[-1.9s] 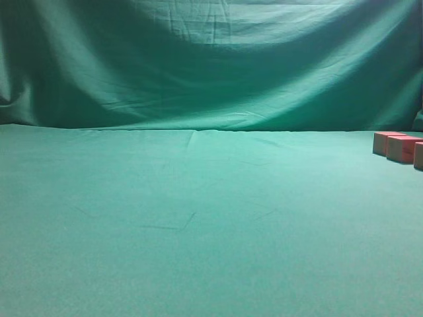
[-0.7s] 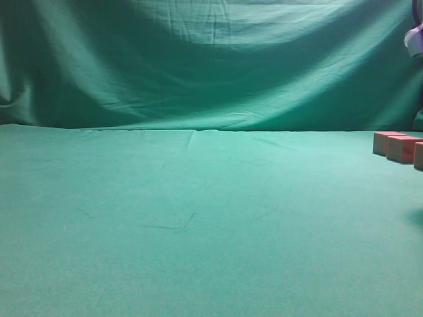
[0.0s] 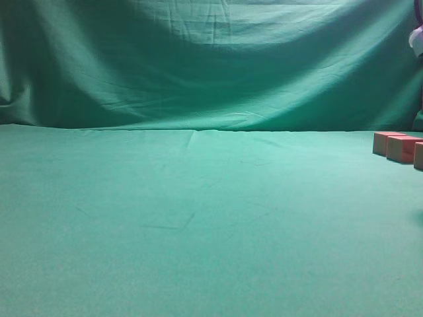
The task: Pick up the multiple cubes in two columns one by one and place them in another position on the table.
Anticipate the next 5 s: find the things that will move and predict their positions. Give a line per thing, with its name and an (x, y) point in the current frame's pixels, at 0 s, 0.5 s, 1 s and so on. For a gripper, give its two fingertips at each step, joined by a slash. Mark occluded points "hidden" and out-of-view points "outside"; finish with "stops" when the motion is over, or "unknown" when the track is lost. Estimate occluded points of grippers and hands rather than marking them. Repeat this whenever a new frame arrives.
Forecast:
pink cube: hidden (410, 82) (314, 31) (279, 53) (260, 92) (251, 121) (255, 139) (257, 149) stops
black gripper: outside (397, 79)/(422, 75) (297, 28)/(335, 24) (263, 53)/(298, 48) (246, 94)/(275, 89) (238, 125)/(263, 119) (244, 143)/(267, 137) (246, 153)/(269, 147) stops

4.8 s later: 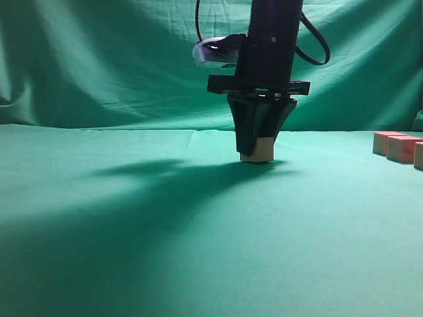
black gripper: (245, 153)/(268, 147) (246, 153)/(269, 147) (246, 143)/(278, 139) (238, 94)/(283, 92) outside outside outside outside outside outside outside

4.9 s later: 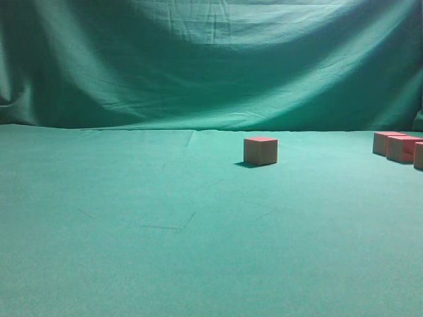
pink cube: hidden hidden hidden (231, 45) (197, 88) (208, 110) (221, 129) (216, 139) (219, 143) (220, 144) (221, 146)
black gripper: outside outside outside (220, 52)/(243, 46) (188, 94)/(207, 89) (202, 119)/(214, 111) (218, 137)/(225, 129) (213, 147)/(220, 139) (217, 150)/(222, 142) (219, 152)/(224, 144) (220, 154)/(224, 146)

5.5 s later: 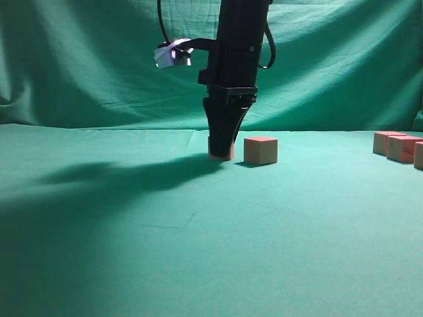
black gripper: (220, 156)/(224, 148) (216, 158)/(226, 147) (208, 128)/(227, 116) (200, 50)/(225, 43) outside outside outside (420, 149)/(422, 148) (416, 172)/(422, 171) outside (366, 38)/(412, 28)

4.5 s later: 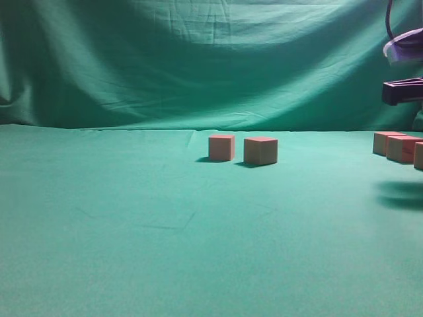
pink cube: hidden (389, 38) hidden hidden hidden (156, 60) (165, 109) (172, 137) (176, 142) (178, 147) (178, 147)
black gripper: outside (366, 38)/(412, 28) outside outside outside (140, 61)/(170, 52) (150, 112)/(178, 105) (158, 141)/(184, 135) (163, 147)/(188, 141) (164, 152)/(191, 146) (165, 152)/(191, 147)

